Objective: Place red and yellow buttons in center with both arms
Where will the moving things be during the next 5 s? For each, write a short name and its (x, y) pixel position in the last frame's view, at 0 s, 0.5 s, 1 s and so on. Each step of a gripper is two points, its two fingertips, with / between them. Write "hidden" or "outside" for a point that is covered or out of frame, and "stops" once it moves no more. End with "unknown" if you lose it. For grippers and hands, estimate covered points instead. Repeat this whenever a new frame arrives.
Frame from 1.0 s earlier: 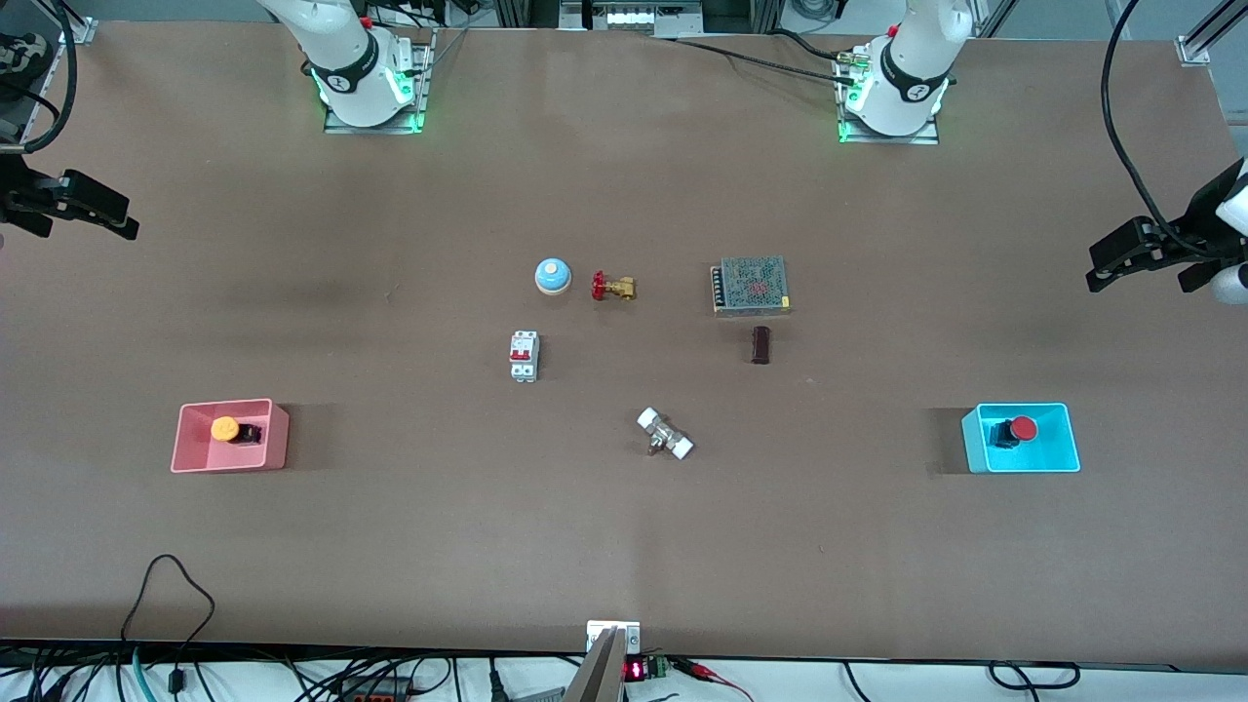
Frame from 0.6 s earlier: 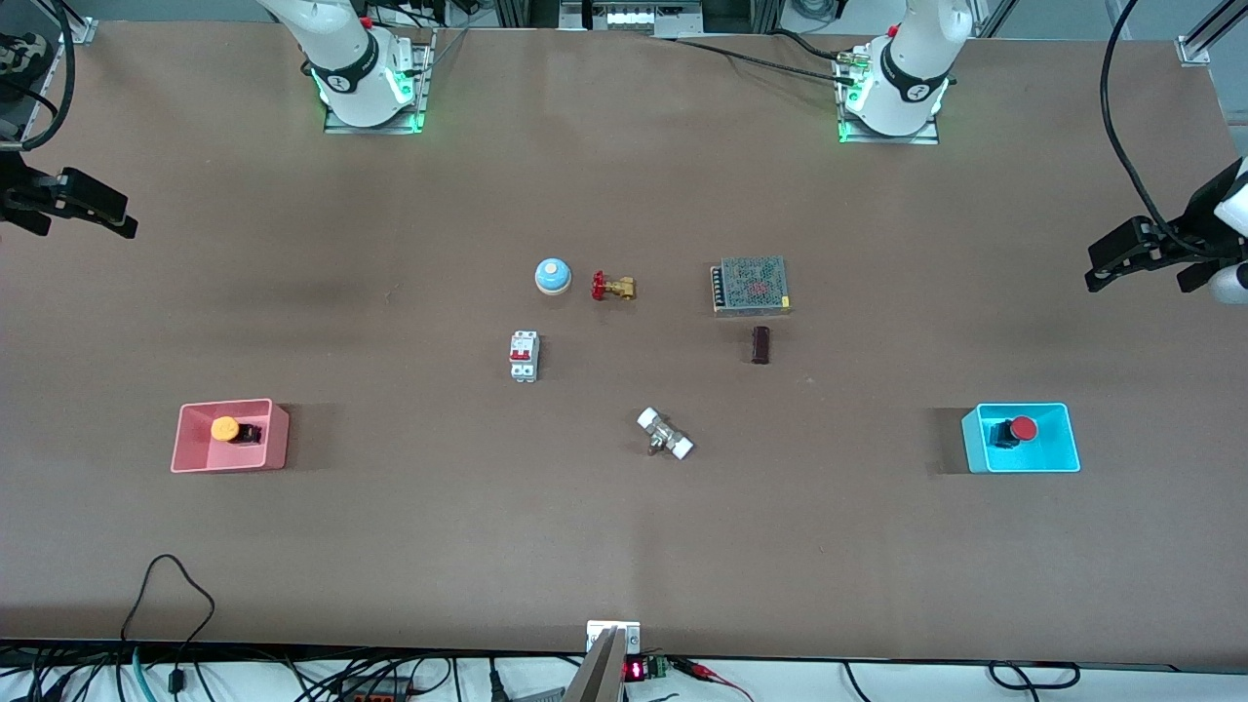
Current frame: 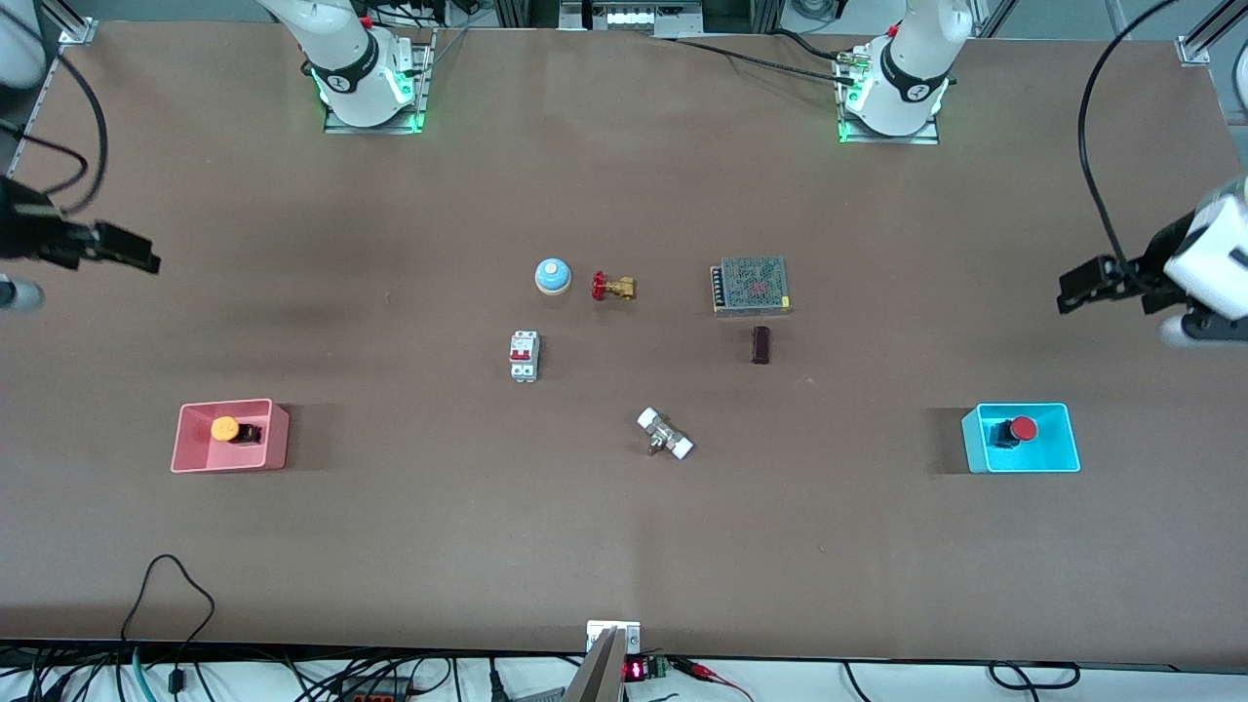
yellow push button: (236, 431) (236, 431) (236, 431) (236, 431) (236, 431) (236, 431) (236, 431) (223, 430) (205, 430) (211, 421) (333, 399)
red push button: (1014, 431) (1014, 431) (1014, 431) (1014, 431) (1016, 431) (1014, 430) (1000, 426) (960, 425) (910, 425) (877, 425) (877, 425)
robot's left gripper: (1062, 308)/(1140, 308) (1057, 380)/(1124, 376) (1025, 422)/(1083, 419) (999, 431)/(1052, 429) (1003, 429)/(1033, 427) (1018, 434)/(1043, 433) (1013, 423)/(1040, 423) (910, 418)/(935, 416) (865, 424)/(888, 421) (862, 424)/(892, 421) (873, 434)/(919, 428)
robot's right gripper: (80, 265)/(153, 269) (120, 357)/(183, 364) (172, 407)/(229, 412) (184, 427)/(240, 431) (186, 430)/(242, 429) (191, 429)/(247, 428) (199, 429)/(251, 428) (217, 432)/(239, 431) (195, 439)/(218, 438) (186, 422)/(212, 422) (314, 399)/(338, 398)

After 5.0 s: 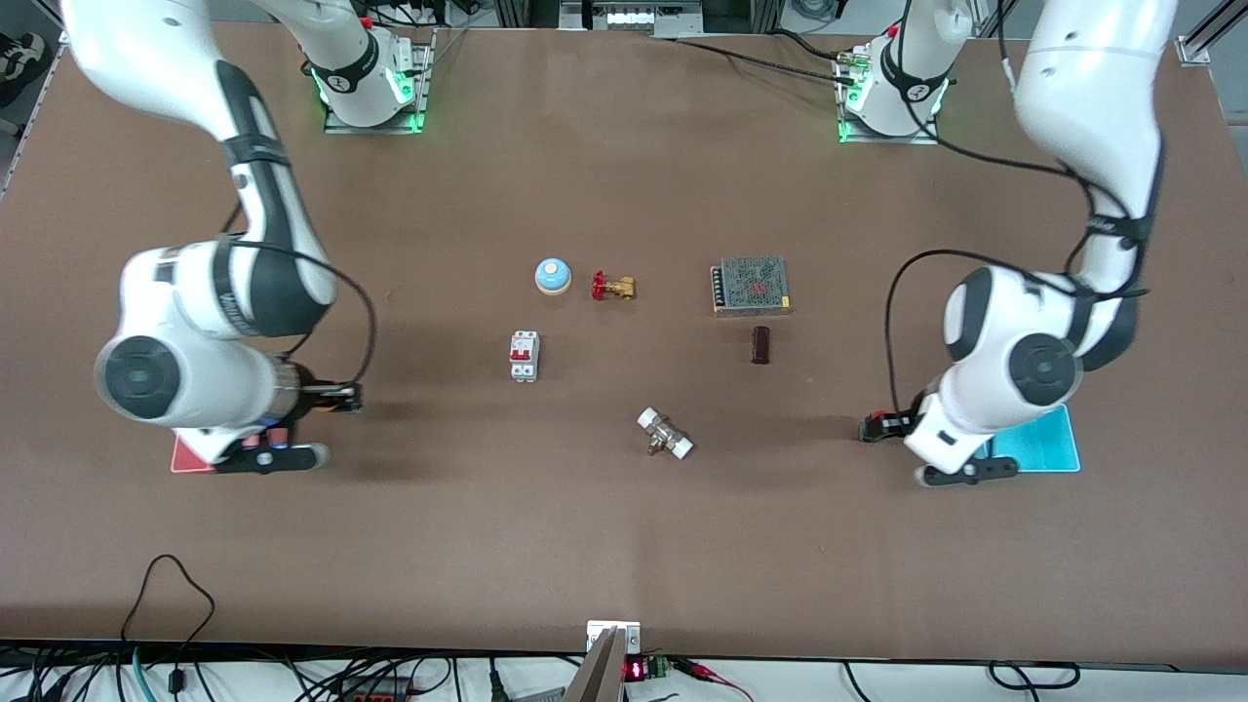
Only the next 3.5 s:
yellow push button: (339, 398) (396, 394) (408, 391) (421, 389) stops
robot's left gripper: (876, 434)/(923, 428) (974, 409)/(1031, 404) (1028, 362)/(1097, 360) (1052, 322)/(1128, 321) (1065, 292)/(1145, 292) (1065, 280)/(1144, 282) stops
robot's right gripper: (319, 398)/(343, 397) (377, 397)/(399, 396) (399, 390)/(420, 390) (405, 386)/(427, 387) (392, 386)/(439, 387) (331, 389)/(392, 393) (194, 350)/(262, 365) (43, 302)/(116, 310)

